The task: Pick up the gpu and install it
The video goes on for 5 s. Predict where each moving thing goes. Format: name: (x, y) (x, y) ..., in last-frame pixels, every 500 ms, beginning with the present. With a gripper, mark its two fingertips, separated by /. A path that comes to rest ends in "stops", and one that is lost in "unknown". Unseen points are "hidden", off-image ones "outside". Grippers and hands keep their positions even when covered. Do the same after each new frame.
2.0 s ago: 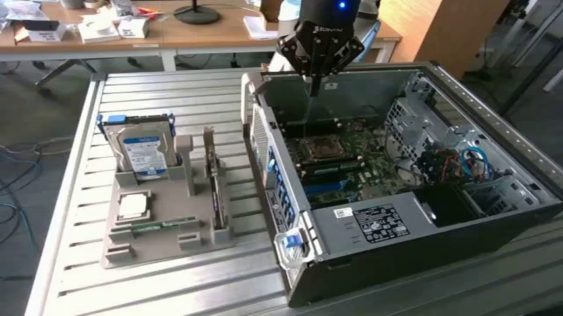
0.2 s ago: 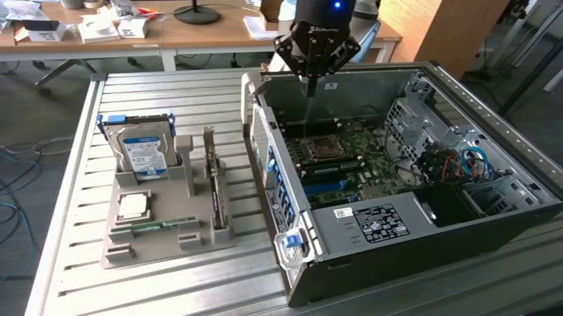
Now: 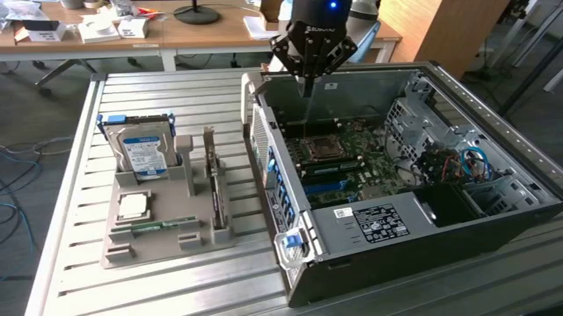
gripper: (305, 93)/(305, 93) (297, 94)/(297, 94) (287, 95)/(287, 95) (276, 97)/(276, 97) (265, 98)/(265, 98) (255, 100)/(255, 100) (248, 102)/(248, 102) (239, 104)/(238, 104) (230, 105)/(230, 106) (224, 107)/(223, 107) (223, 107)/(222, 107)

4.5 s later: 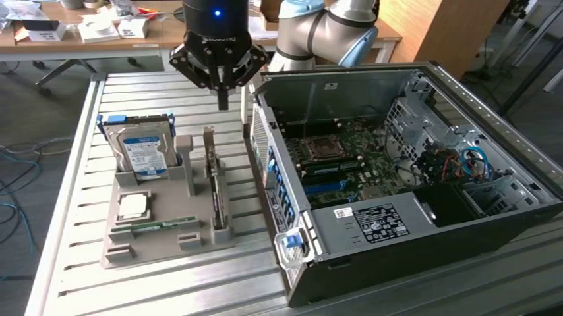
gripper: (224, 107)/(223, 107) (223, 107)/(222, 107) (221, 108)/(221, 108) (215, 108)/(215, 108) (215, 108)/(215, 108) (216, 110)/(215, 110) (217, 114)/(216, 114) (217, 118)/(217, 118) (218, 122)/(218, 122) (219, 128)/(219, 128) (219, 132)/(218, 132)

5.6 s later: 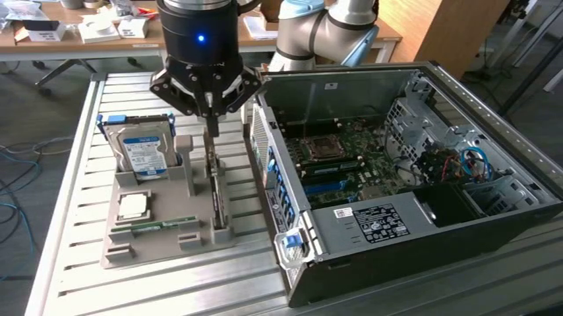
gripper: (215, 134)/(214, 134) (214, 135)/(214, 135) (214, 135)/(214, 135) (214, 135)/(214, 135) (214, 135)/(214, 135) (216, 135)/(213, 135) (223, 134)/(205, 136) (228, 133)/(199, 136) (232, 133)/(196, 135) (232, 137)/(196, 140) (232, 141)/(197, 144)

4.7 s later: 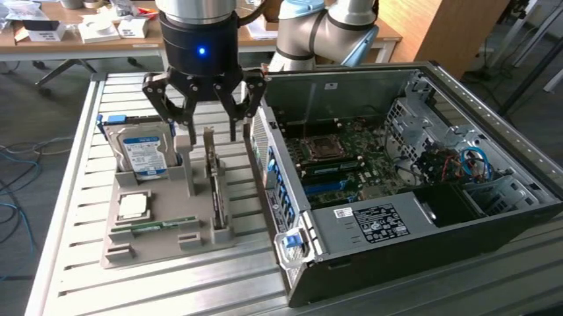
gripper: (232, 138)/(197, 141) (232, 143)/(198, 146) (232, 147)/(198, 150) (233, 151)/(199, 155) (233, 155)/(200, 159) (233, 159)/(200, 162) (233, 163)/(201, 166) (233, 166)/(201, 169) (233, 170)/(202, 173) (233, 173)/(203, 177) (234, 177)/(203, 180)

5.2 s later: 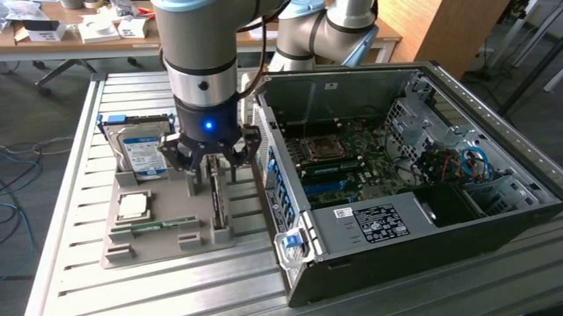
gripper: (234, 178)/(203, 182) (234, 181)/(204, 185) (234, 184)/(204, 187) (234, 186)/(205, 189) (233, 188)/(204, 191) (231, 189)/(202, 192) stops

